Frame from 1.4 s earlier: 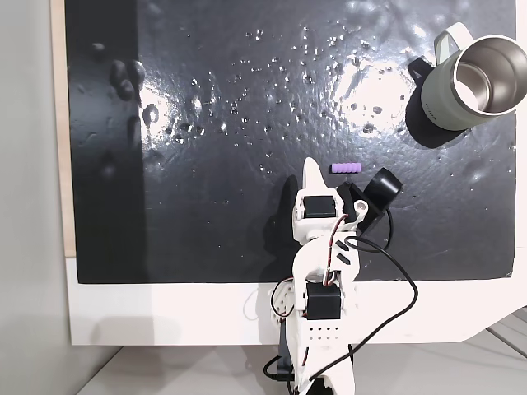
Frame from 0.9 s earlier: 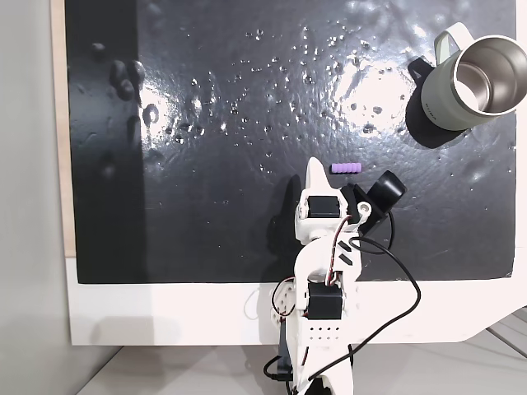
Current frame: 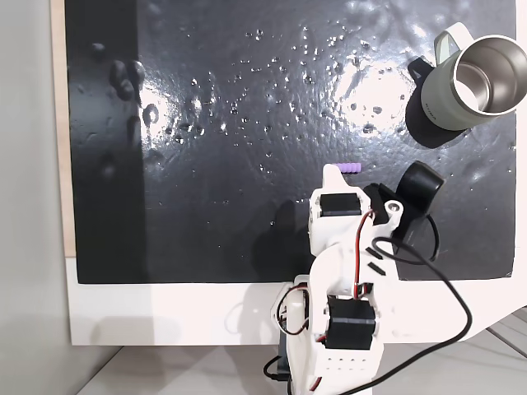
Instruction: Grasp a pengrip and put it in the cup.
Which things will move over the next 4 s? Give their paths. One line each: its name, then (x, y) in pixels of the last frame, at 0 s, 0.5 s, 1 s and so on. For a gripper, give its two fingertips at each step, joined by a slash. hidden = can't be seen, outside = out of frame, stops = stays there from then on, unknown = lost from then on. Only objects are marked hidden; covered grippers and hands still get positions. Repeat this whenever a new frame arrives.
purple pen grip: (346, 168) hidden (346, 168) hidden hidden hidden (400, 158) (461, 136) (510, 90)
white robot gripper: (329, 165)/(330, 170) (343, 140)/(342, 161) (354, 153)/(349, 179) (352, 157)/(349, 177) (351, 161)/(348, 175) (349, 165)/(348, 173) (394, 155)/(391, 165) (464, 131)/(459, 141) (513, 85)/(508, 95)

